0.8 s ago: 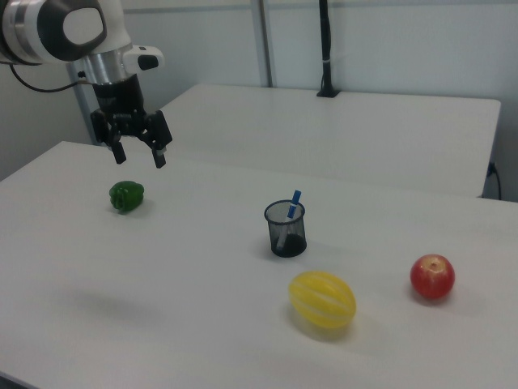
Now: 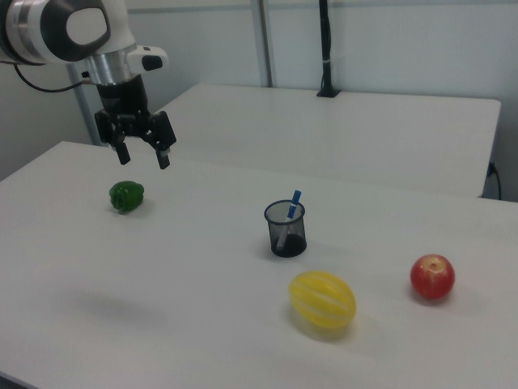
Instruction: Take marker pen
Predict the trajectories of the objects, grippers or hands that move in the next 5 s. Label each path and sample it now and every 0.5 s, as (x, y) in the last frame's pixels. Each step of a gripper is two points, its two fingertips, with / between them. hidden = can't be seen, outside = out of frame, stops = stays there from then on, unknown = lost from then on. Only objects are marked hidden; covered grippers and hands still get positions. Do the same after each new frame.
blue and white marker pen: (288, 220) (288, 220) (288, 220) (288, 220) (288, 220) (289, 220) (291, 220) (293, 220) (271, 211) (241, 197) (211, 184)
gripper: (165, 166)/(129, 162) (190, 173)/(155, 167) (241, 174)/(208, 167) (288, 183)/(257, 176) (309, 194)/(278, 187) (310, 197)/(291, 192) (308, 199)/(298, 197) (306, 196)/(300, 195) (306, 172)/(300, 171) (300, 129)/(294, 128) (248, 143)/(242, 142)

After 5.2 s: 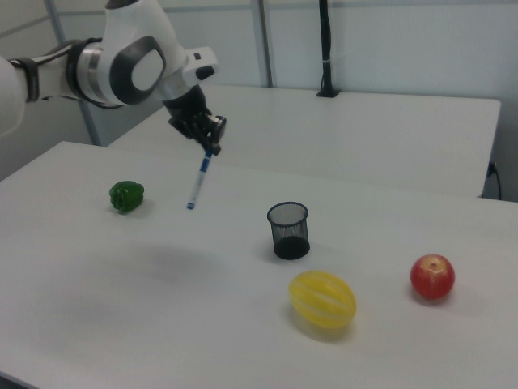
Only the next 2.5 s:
blue and white marker pen: (200, 179) (164, 196) (136, 213) (144, 235) (153, 252) (161, 261)
gripper: (219, 152)/(212, 151) (160, 171)/(154, 170) (160, 191)/(154, 190) (169, 220)/(164, 219) (172, 229)/(161, 226) (182, 225)/(153, 218)

